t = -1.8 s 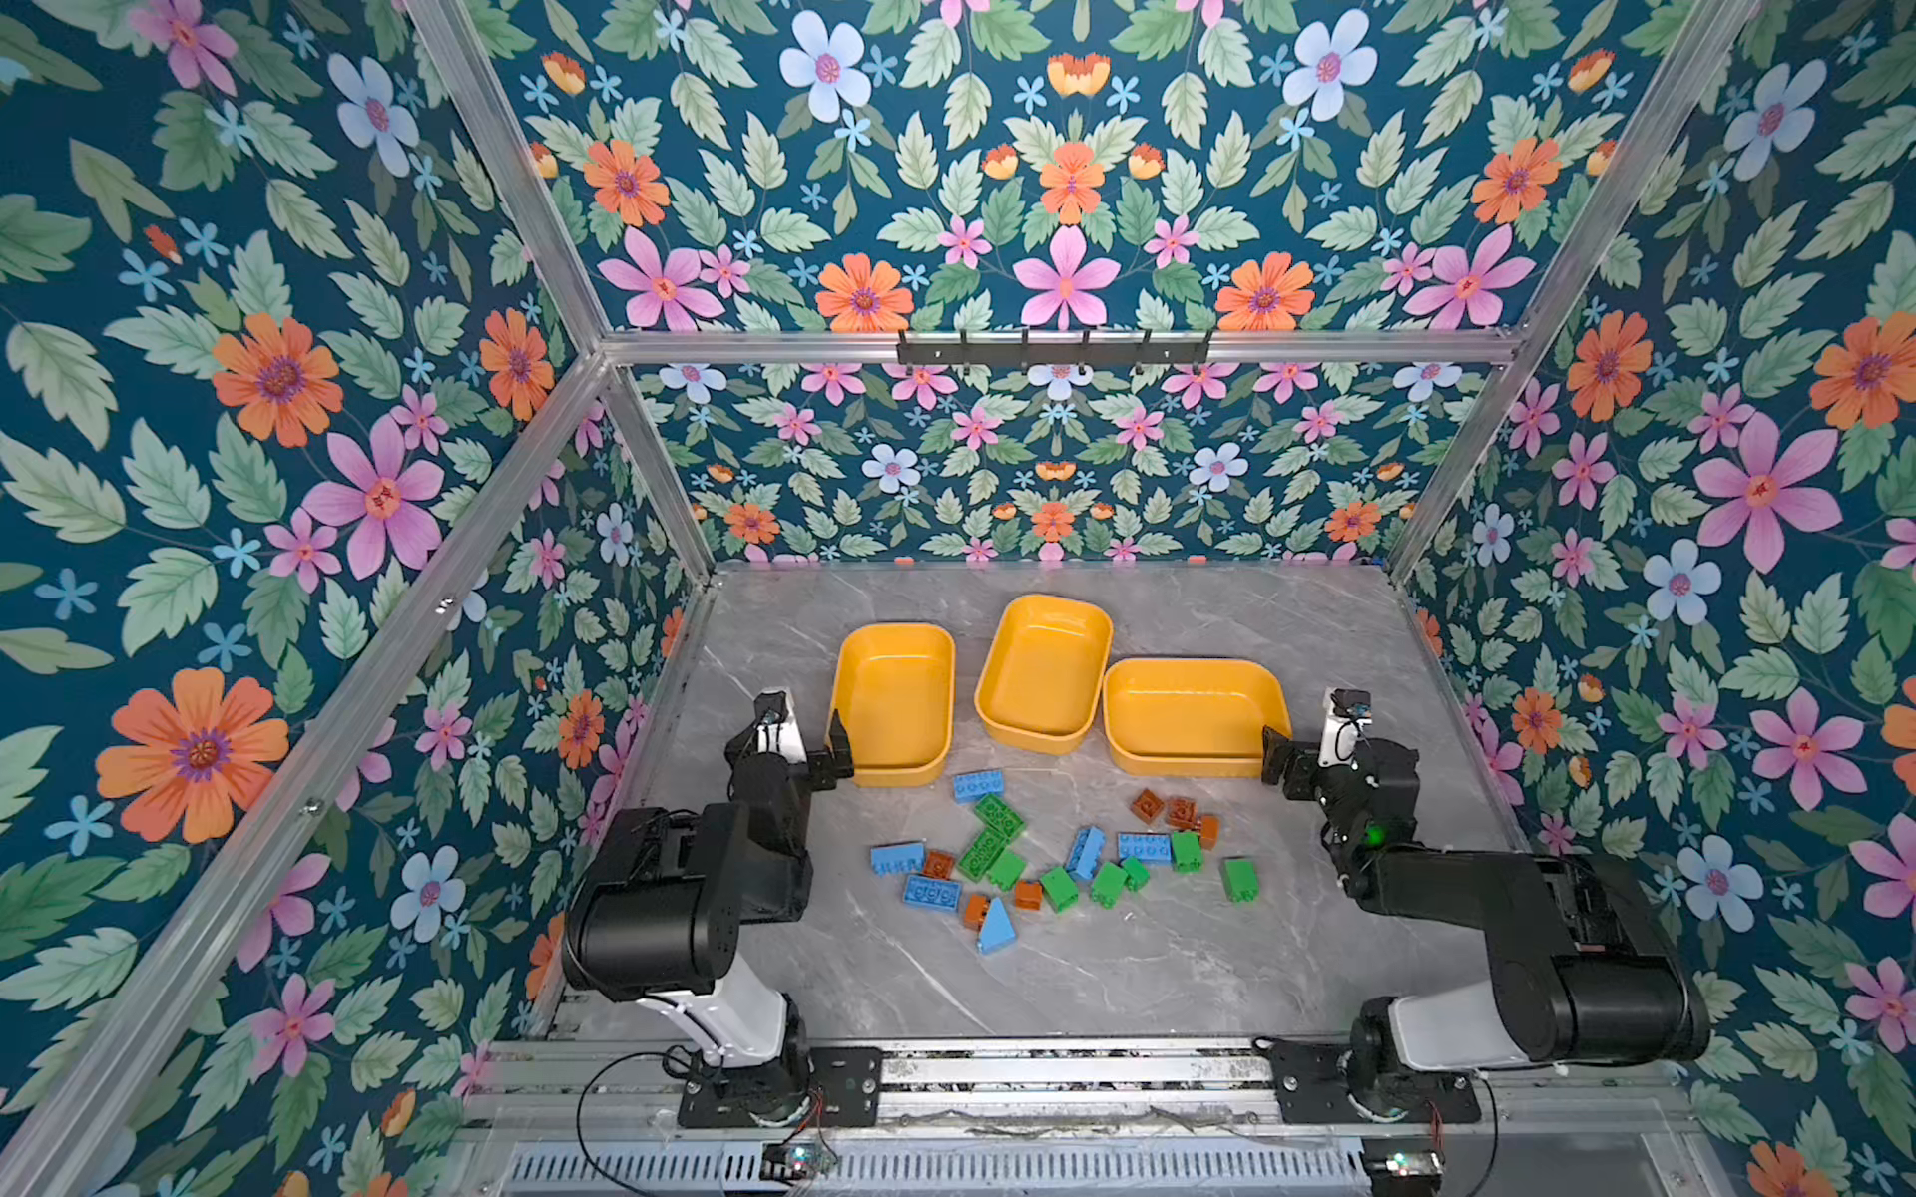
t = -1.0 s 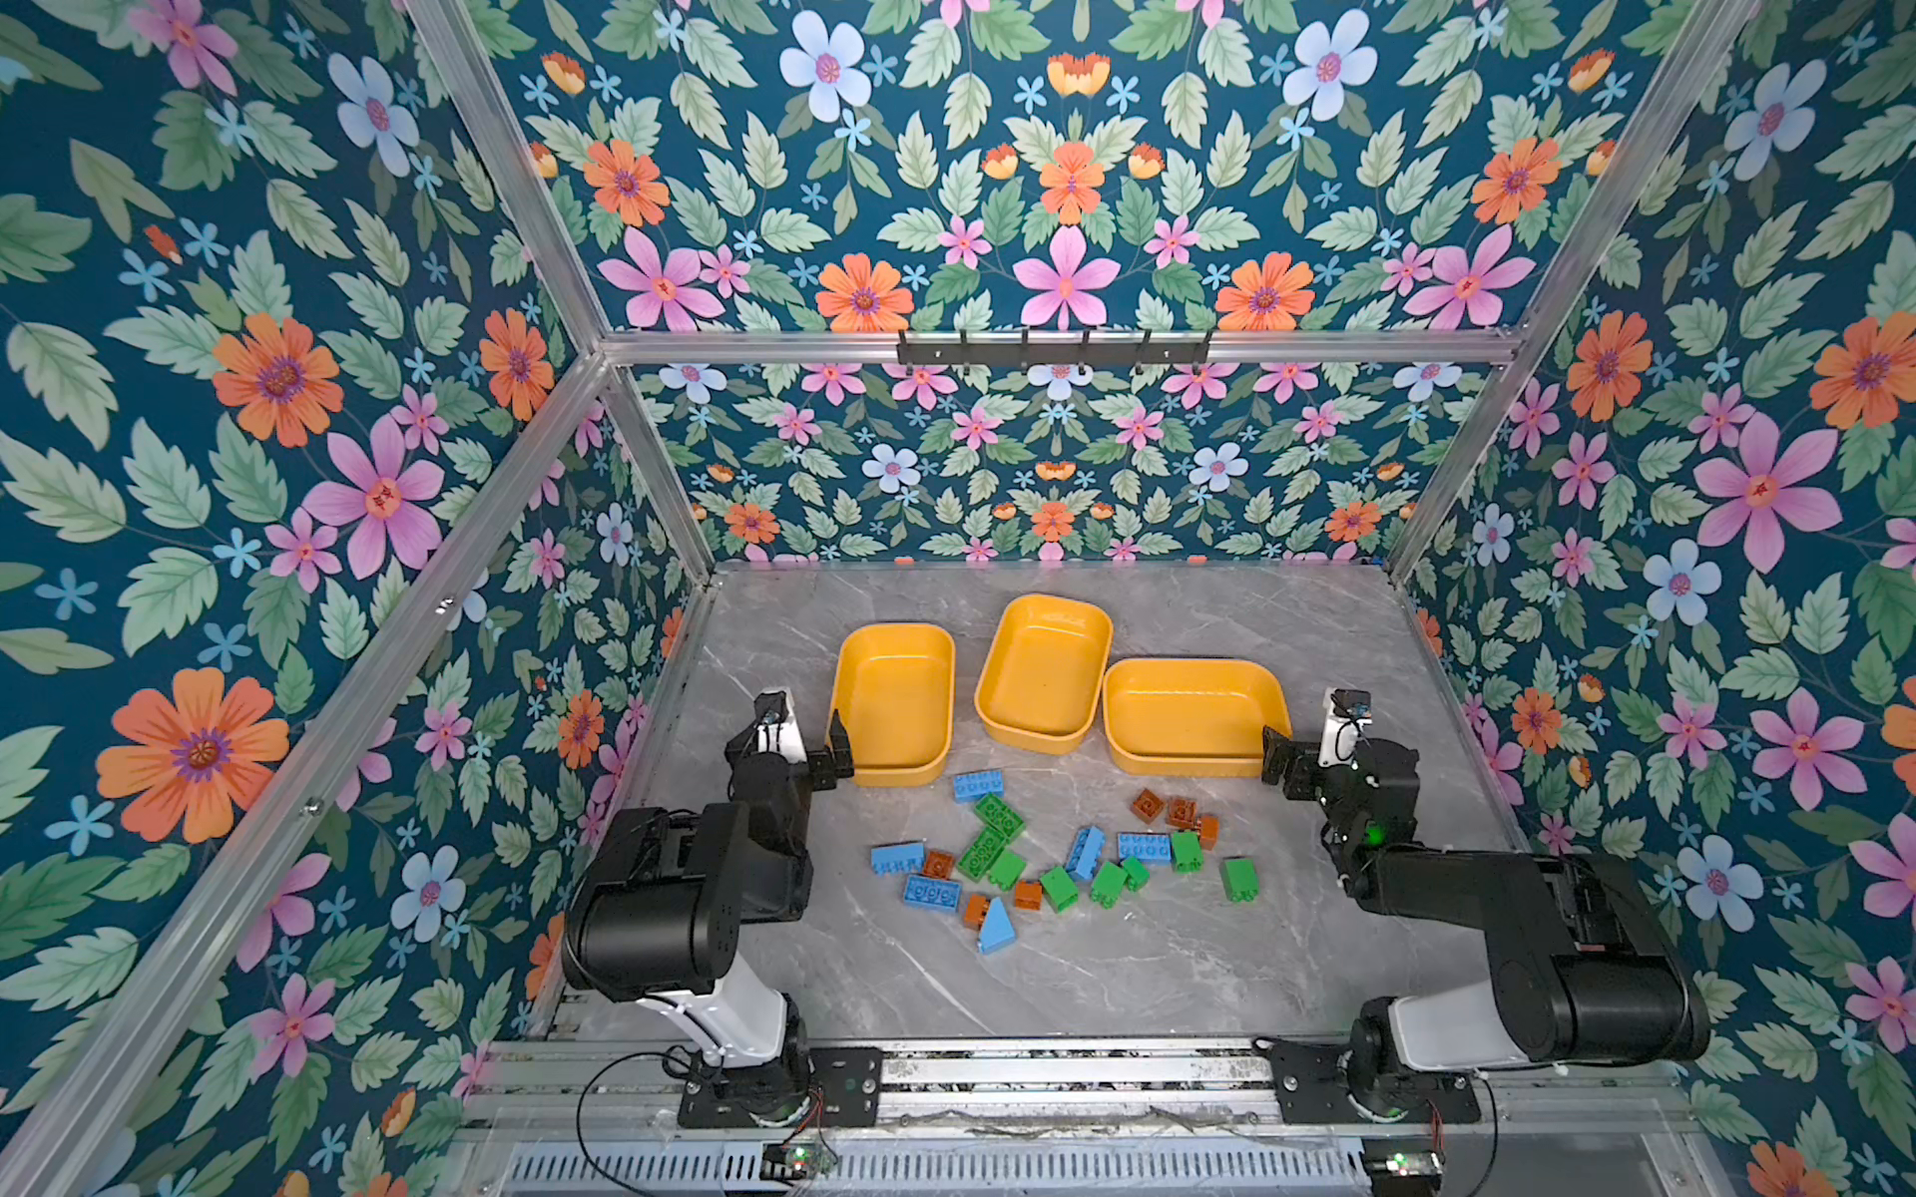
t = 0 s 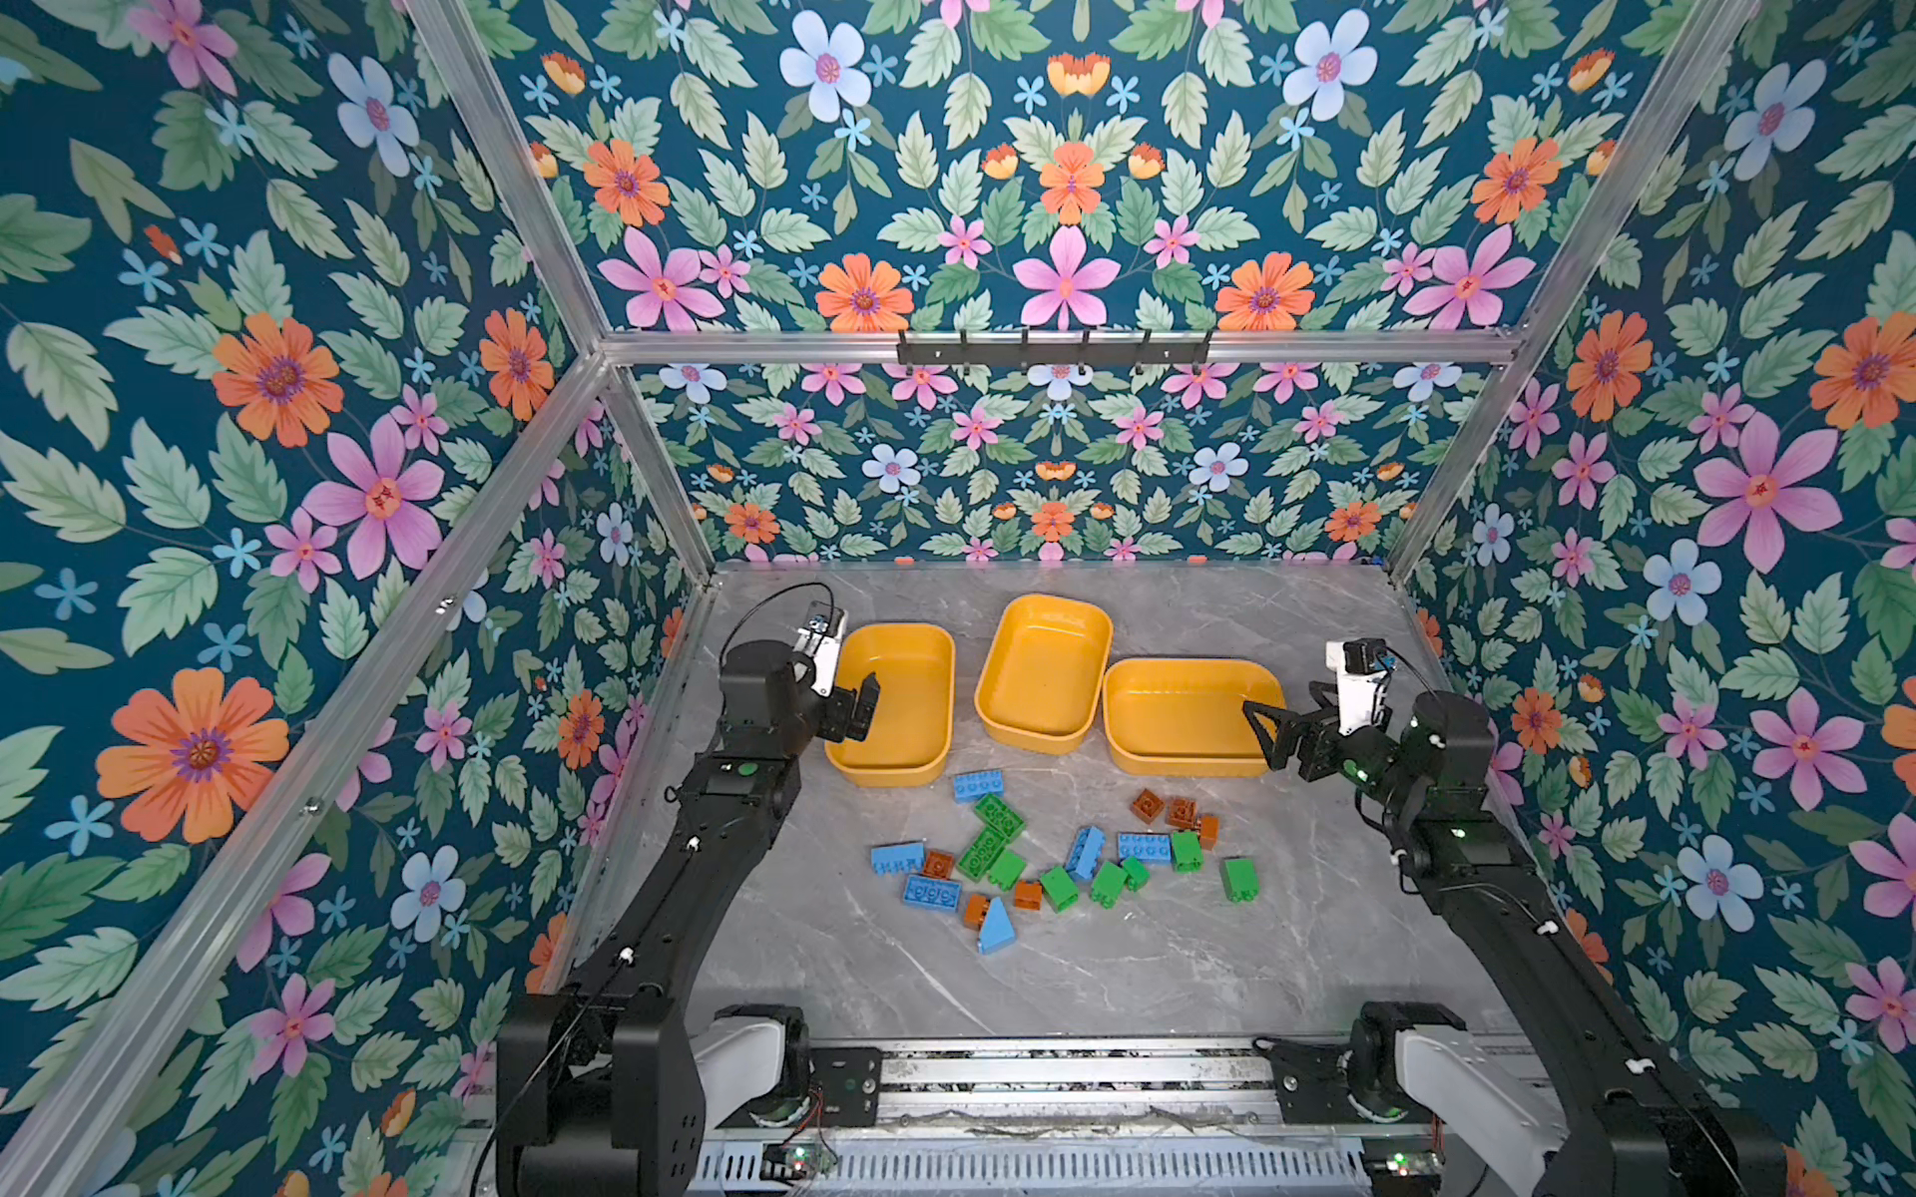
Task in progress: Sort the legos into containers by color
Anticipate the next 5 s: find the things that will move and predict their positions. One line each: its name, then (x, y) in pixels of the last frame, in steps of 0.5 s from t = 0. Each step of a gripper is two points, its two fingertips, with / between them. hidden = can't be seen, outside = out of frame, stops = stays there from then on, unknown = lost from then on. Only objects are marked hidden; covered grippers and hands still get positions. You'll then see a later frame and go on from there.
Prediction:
blue lego brick: (895, 856) (895, 856) (895, 856) (895, 856) hidden hidden hidden (877, 676) hidden hidden (877, 676)
robot's left gripper: (794, 652)/(869, 677) (834, 722)/(892, 773) (882, 797)/(906, 858) (887, 828)/(897, 867) (901, 840)/(906, 864) (907, 811)/(911, 827) (892, 695)/(903, 707) (870, 662)/(886, 668) (850, 648)/(891, 658) (870, 740)/(919, 743) (905, 827)/(955, 822)
robot's right gripper: (1245, 705)/(1305, 687) (1194, 770)/(1236, 741) (1187, 803)/(1219, 771) (1186, 819)/(1217, 789) (1185, 822)/(1215, 791) (1183, 817)/(1211, 787) (1179, 794)/(1204, 764) (1179, 791)/(1205, 763) (1179, 792)/(1206, 766) stops

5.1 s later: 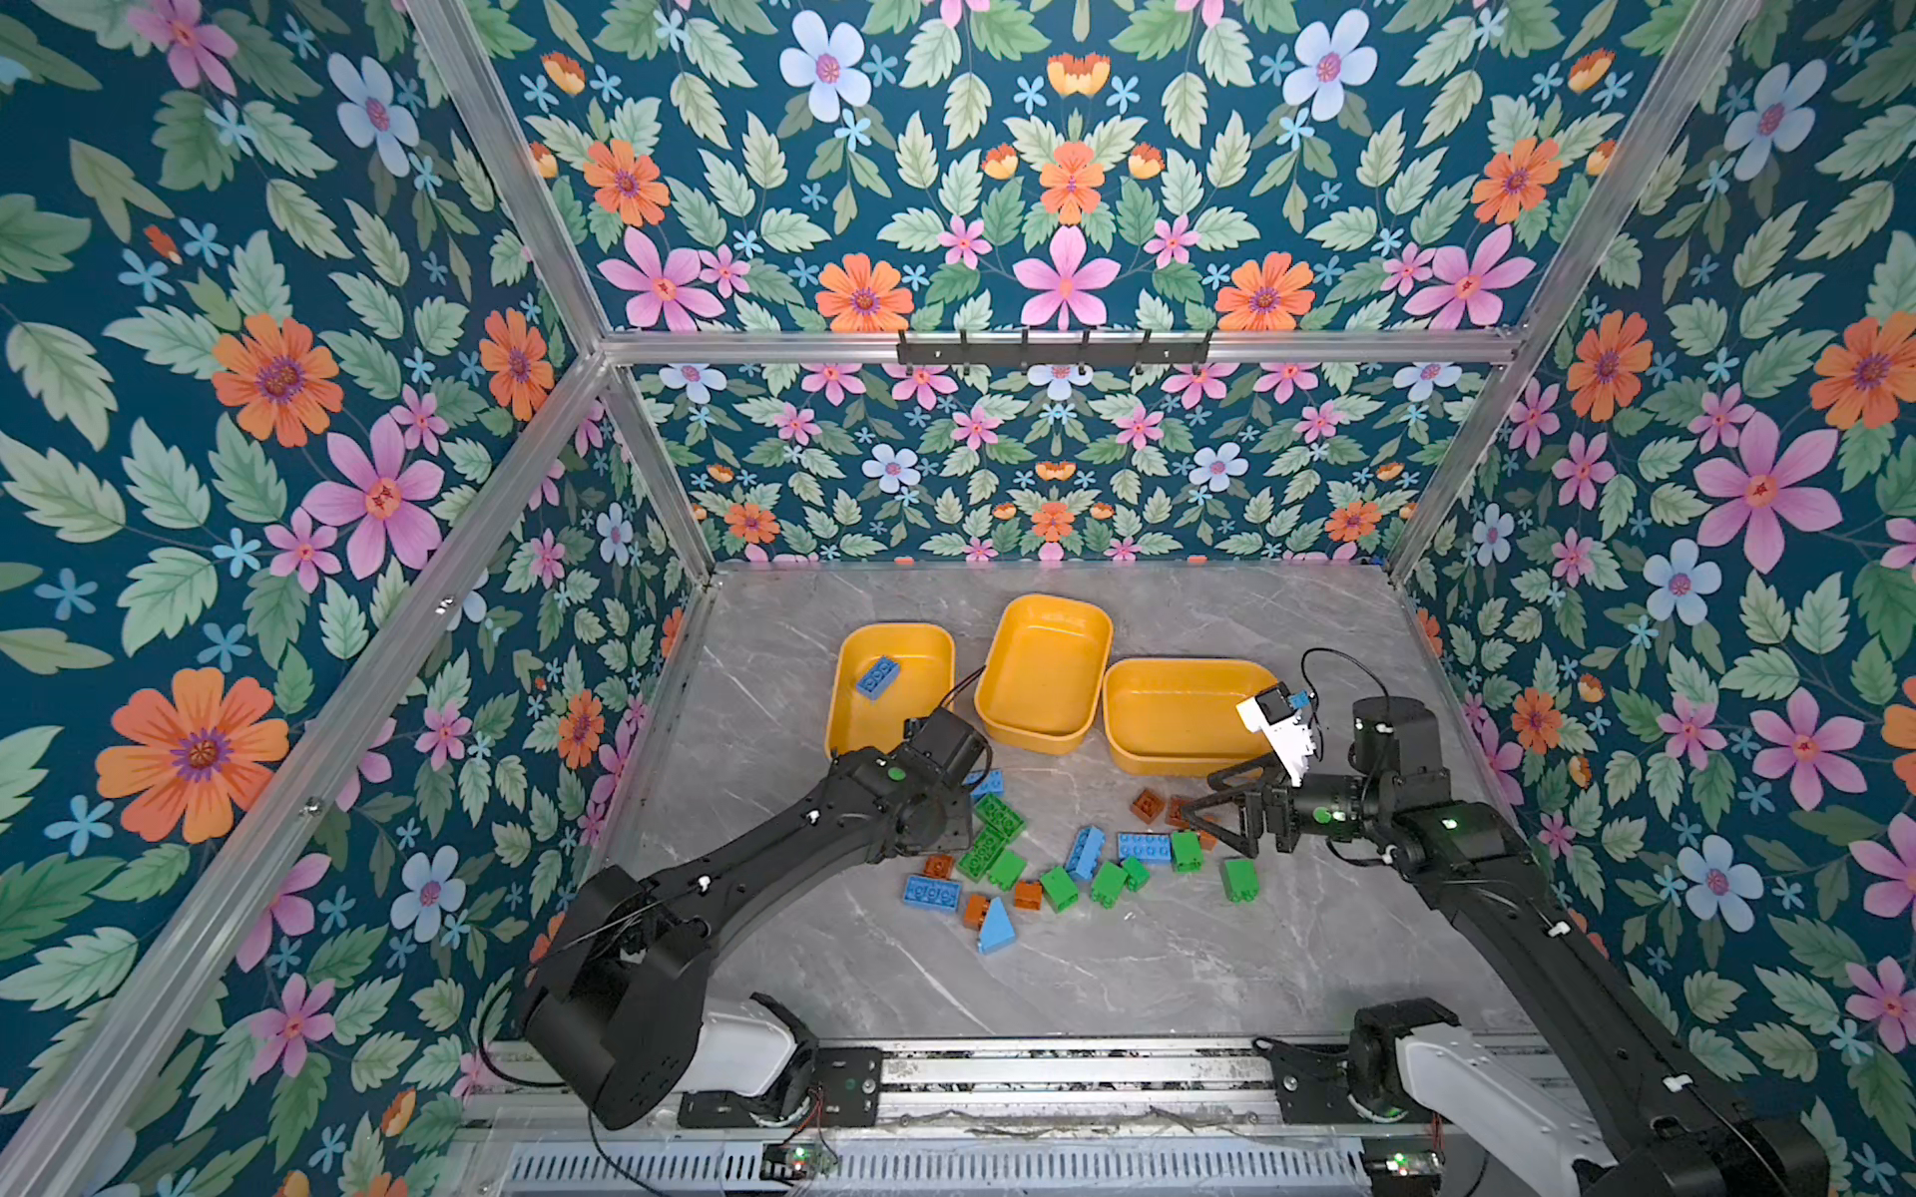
small brown lego brick: (937, 865) hidden hidden hidden hidden hidden hidden (1033, 643) stops
robot's left gripper: (907, 834)/(957, 831) (915, 859)/(955, 863) (919, 862)/(952, 869) (928, 850)/(952, 855) (967, 721)/(990, 725) (1015, 657)/(1036, 660) (995, 629)/(1042, 635) (930, 756)/(988, 753) (899, 872)/(950, 832) (905, 917)/(943, 871) (929, 899)/(941, 884)
robot's right gripper: (1181, 809)/(1206, 781) (1183, 821)/(1208, 793) (1185, 824)/(1210, 796) (1185, 820)/(1211, 792) (1179, 793)/(1206, 771) (1176, 770)/(1207, 756) (1177, 774)/(1211, 763) (1175, 779)/(1207, 769) (1176, 796)/(1202, 787) stops

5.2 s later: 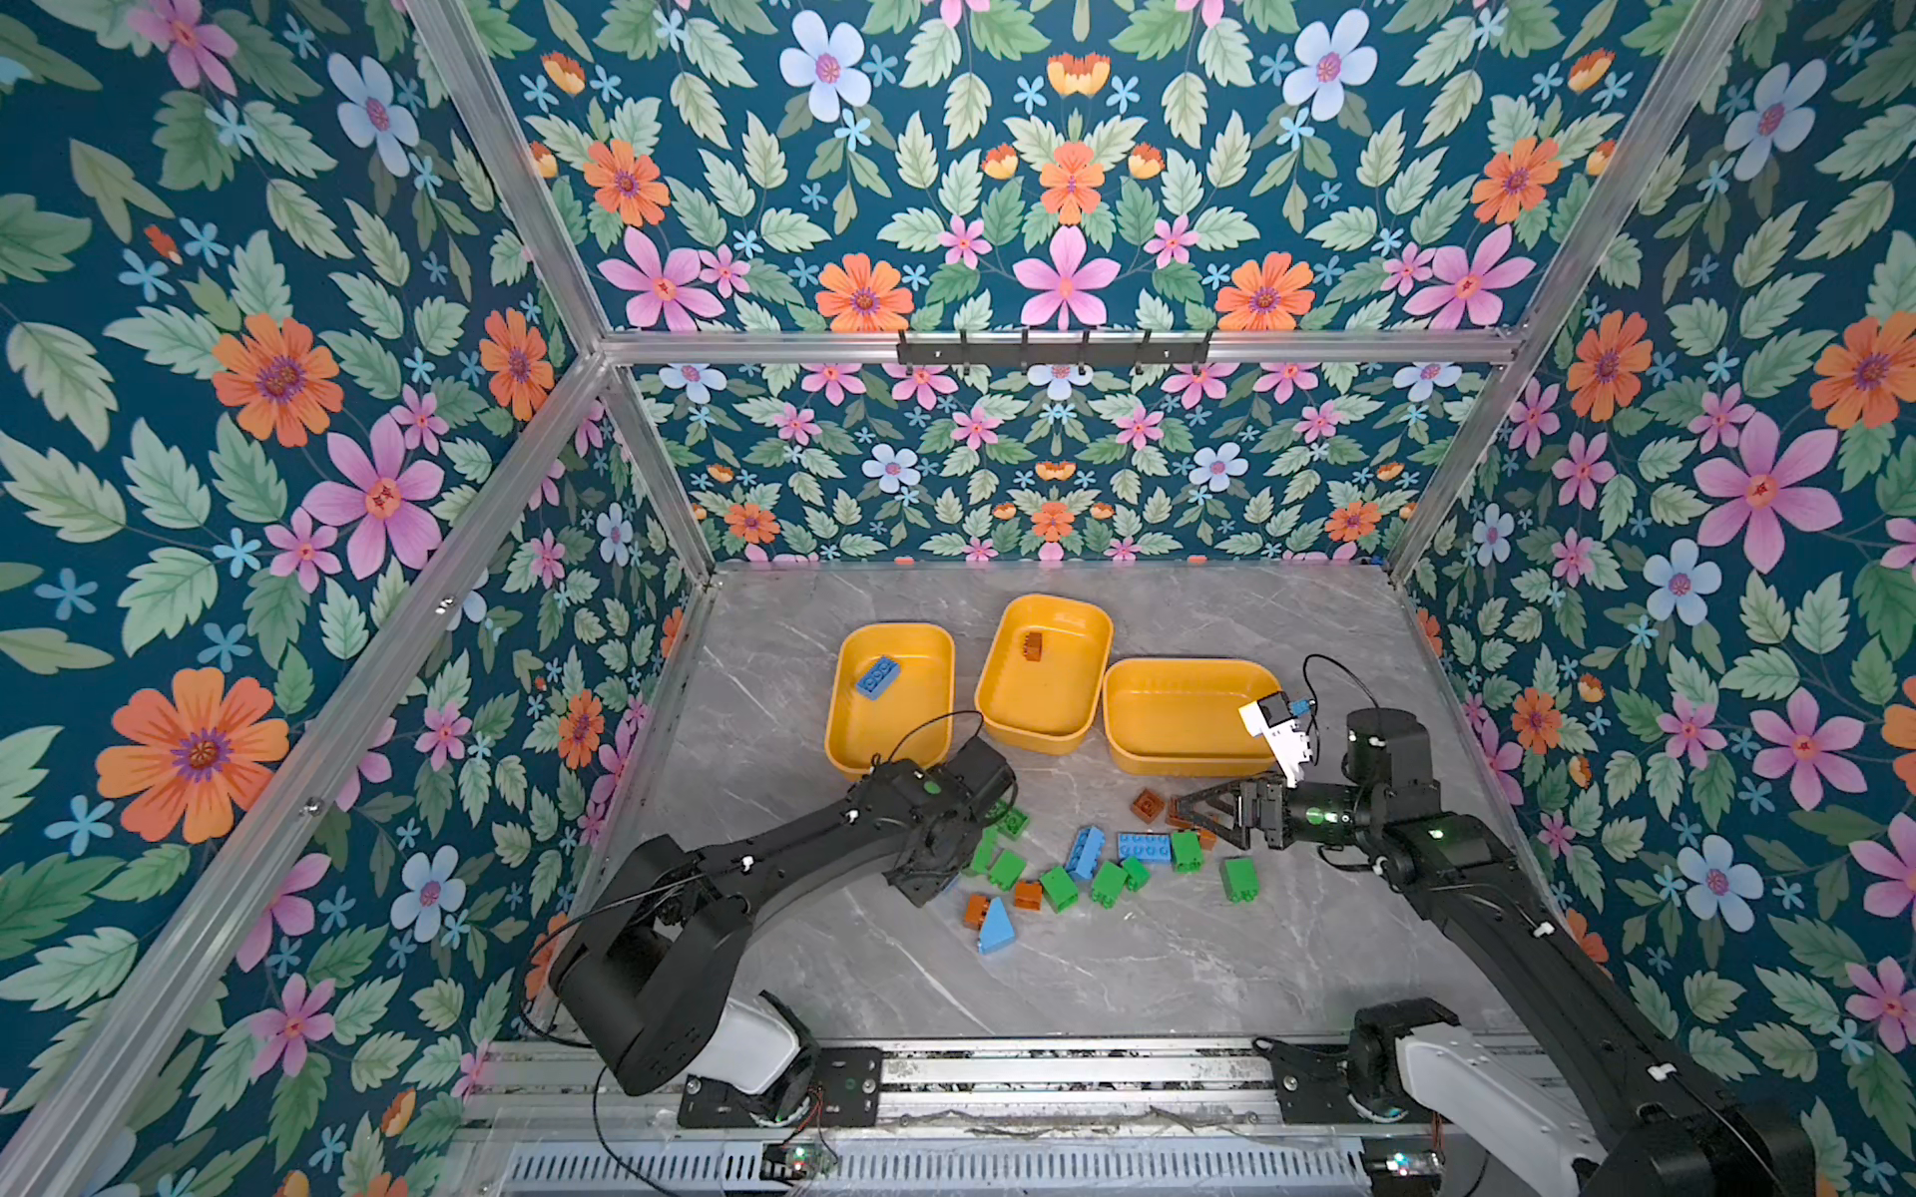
robot's left gripper: (922, 876)/(939, 858) (862, 730)/(884, 722) (852, 705)/(876, 703) (848, 697)/(906, 697) (932, 750)/(973, 779) (957, 769)/(976, 808) (963, 772)/(972, 806) (971, 768)/(979, 797) (984, 759)/(991, 778) (961, 677)/(977, 691) (897, 673)/(918, 676)

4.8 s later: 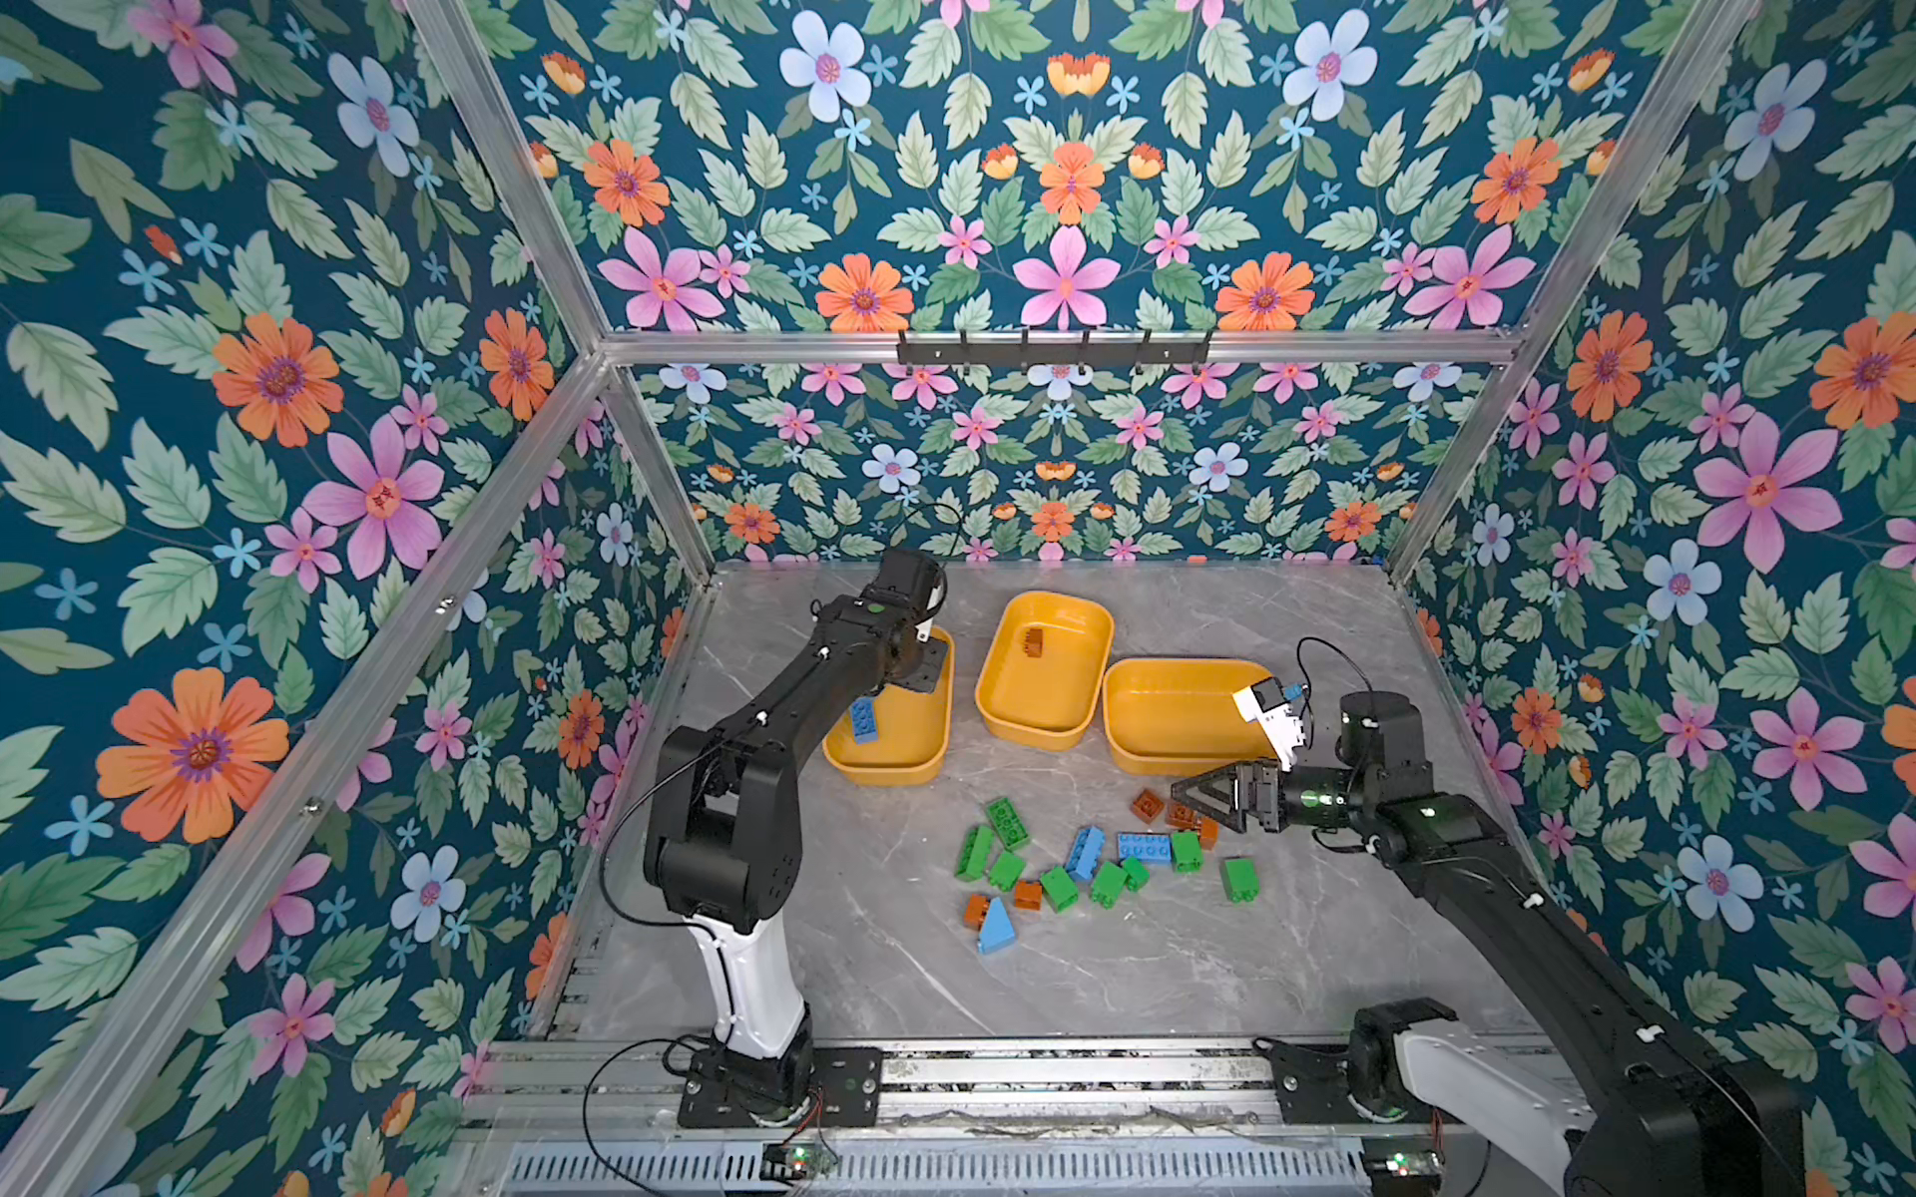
robot's left gripper: (902, 664)/(923, 670) (884, 677)/(917, 679) (913, 694)/(962, 697) (946, 826)/(997, 825) (939, 858)/(989, 857) (916, 849)/(965, 851) (929, 843)/(981, 843) (944, 840)/(994, 839) (971, 829)/(1020, 829) (943, 850)/(989, 853) (957, 851)/(981, 854)

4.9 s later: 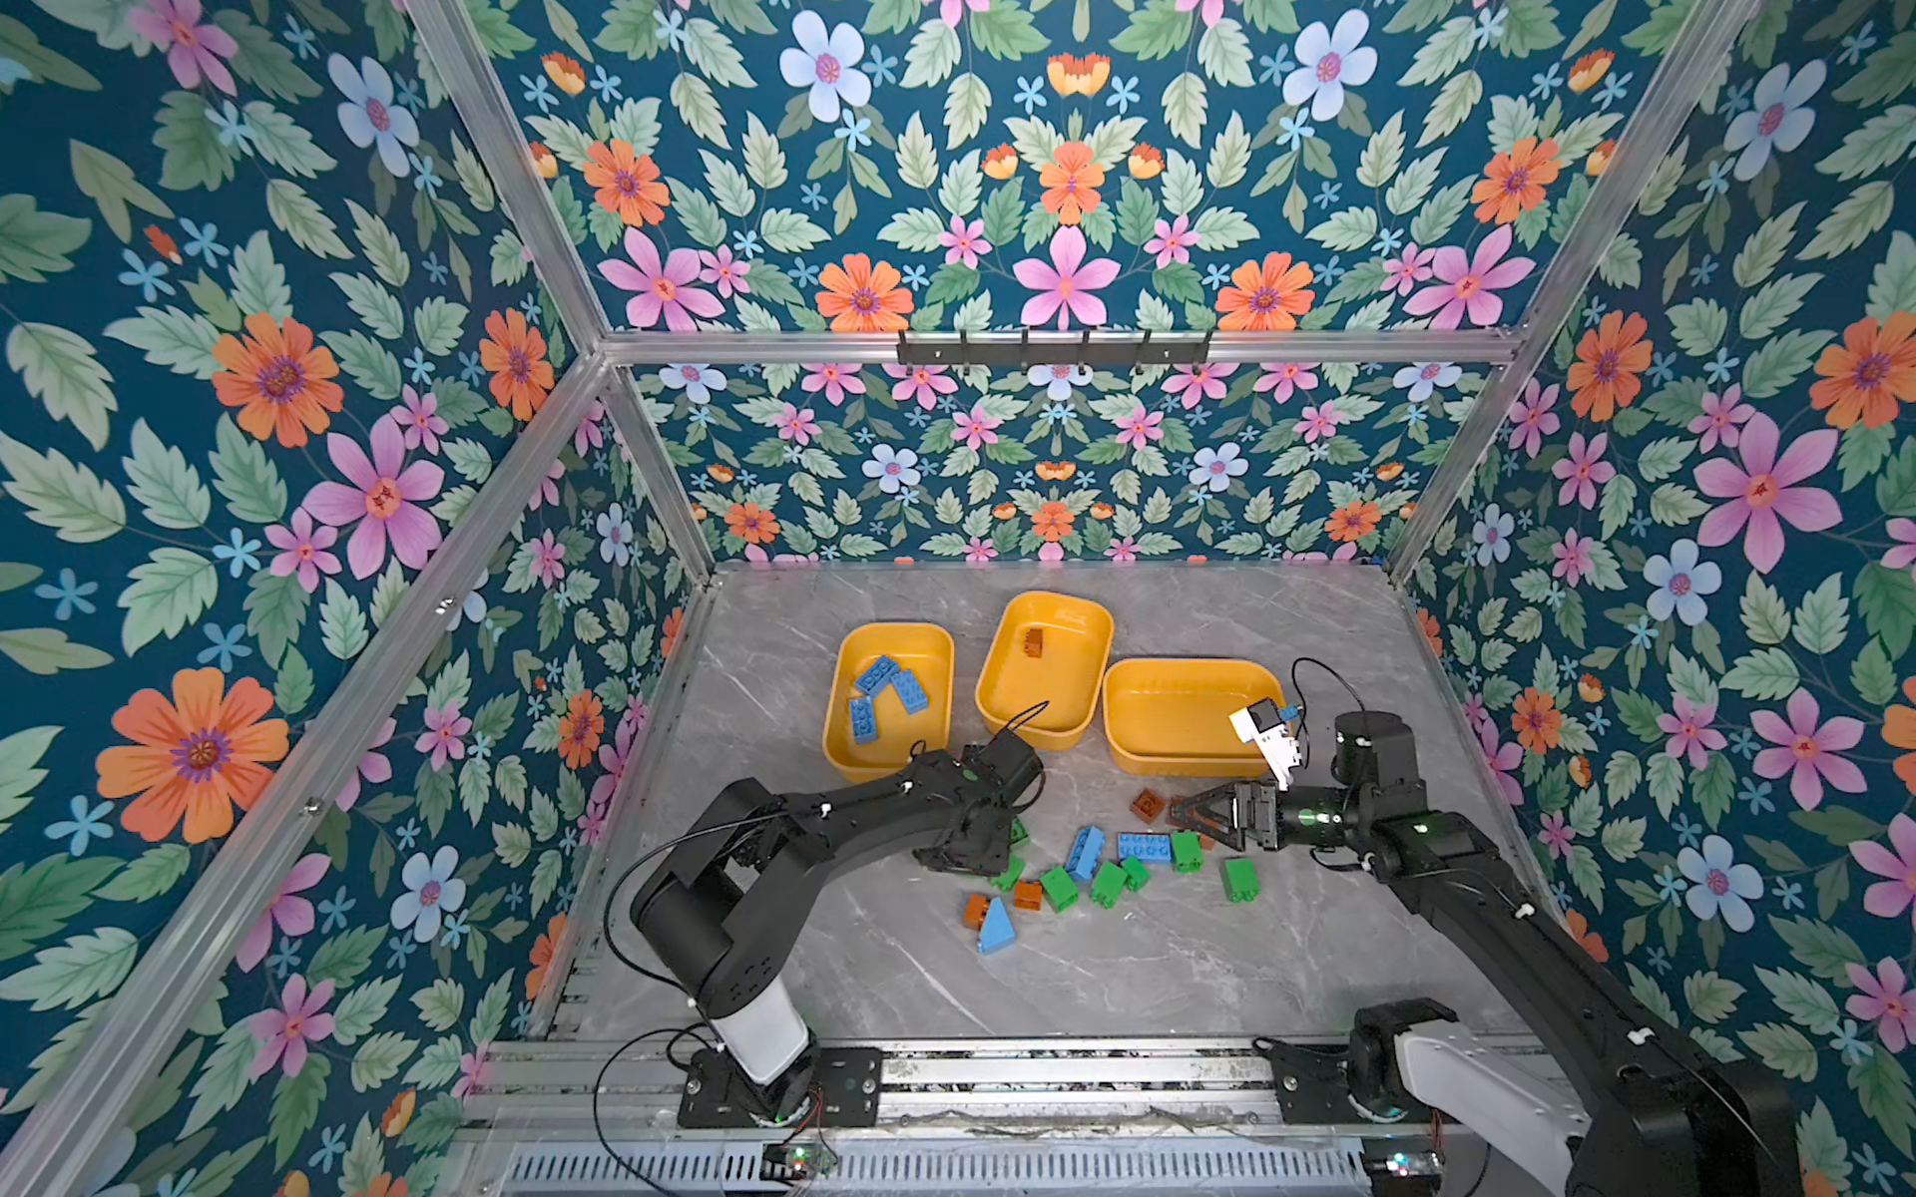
long green lego brick: (1006, 820) (1006, 820) (1006, 820) (1006, 820) (1006, 820) (1006, 820) hidden hidden hidden hidden (1135, 706)
robot's left gripper: (953, 857)/(983, 860) (998, 763)/(1022, 765) (1113, 692)/(1135, 695) (1108, 683)/(1154, 688) (1023, 760)/(1075, 756) (987, 815)/(1034, 805) (998, 826)/(1018, 821) (1064, 716)/(1087, 716) (1126, 687)/(1148, 689) (1103, 677)/(1152, 682) (995, 795)/(1040, 801)
robot's right gripper: (1172, 810)/(1194, 806) (1176, 793)/(1204, 790) (1187, 769)/(1223, 771) (1192, 773)/(1231, 777) (1188, 783)/(1222, 786) (1182, 793)/(1214, 796) (1181, 798)/(1214, 802) (1185, 780)/(1221, 783) stops

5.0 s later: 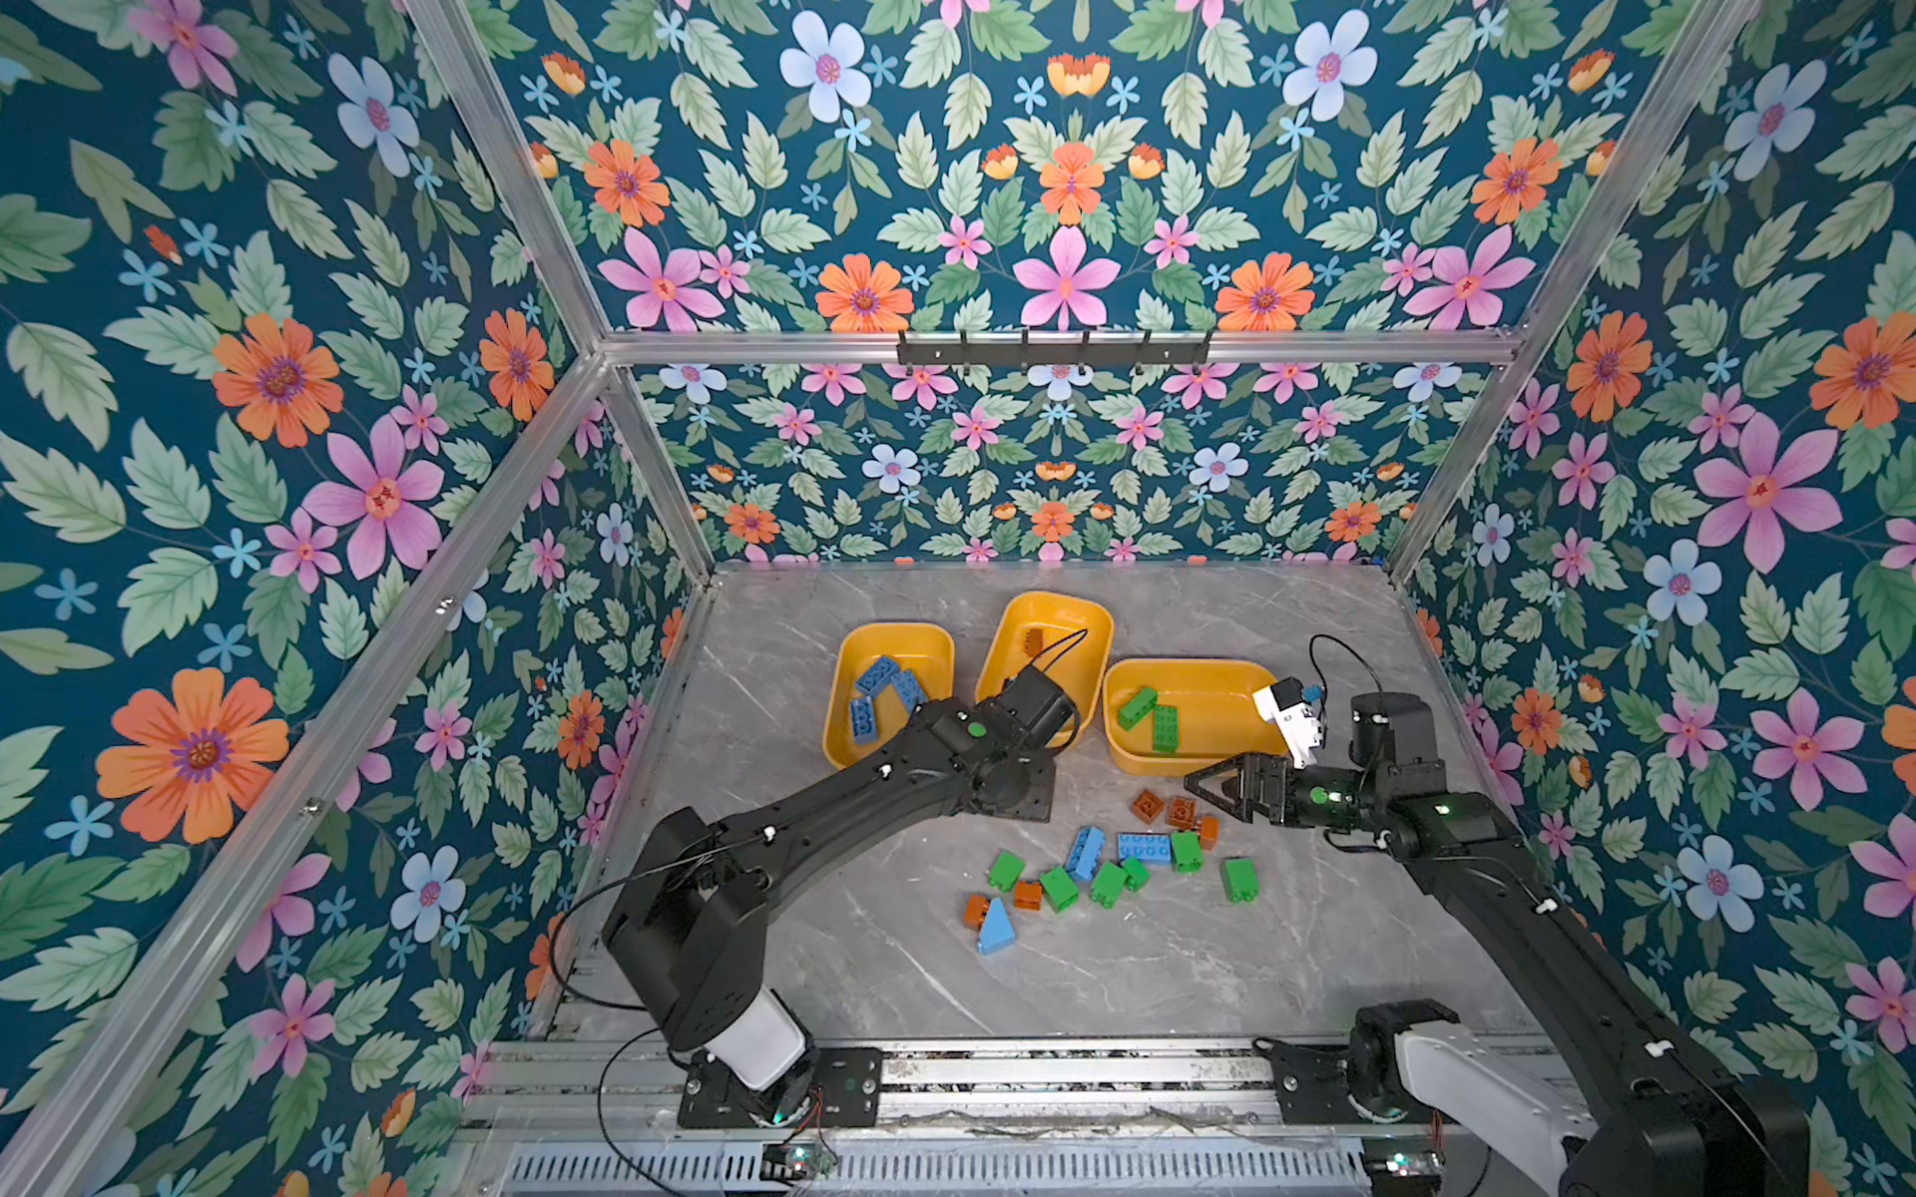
small brown lego brick: (976, 910) hidden hidden hidden hidden hidden (1033, 676) hidden (1033, 676) stops
robot's left gripper: (995, 795)/(1040, 800) (956, 885)/(991, 890) (954, 910)/(984, 915) (950, 911)/(975, 914) (986, 828)/(1004, 831) (1012, 682)/(1028, 683) (1003, 652)/(1040, 655) (1000, 738)/(1049, 746) (973, 851)/(1023, 862) (978, 868)/(1023, 880) (987, 873)/(1011, 879)

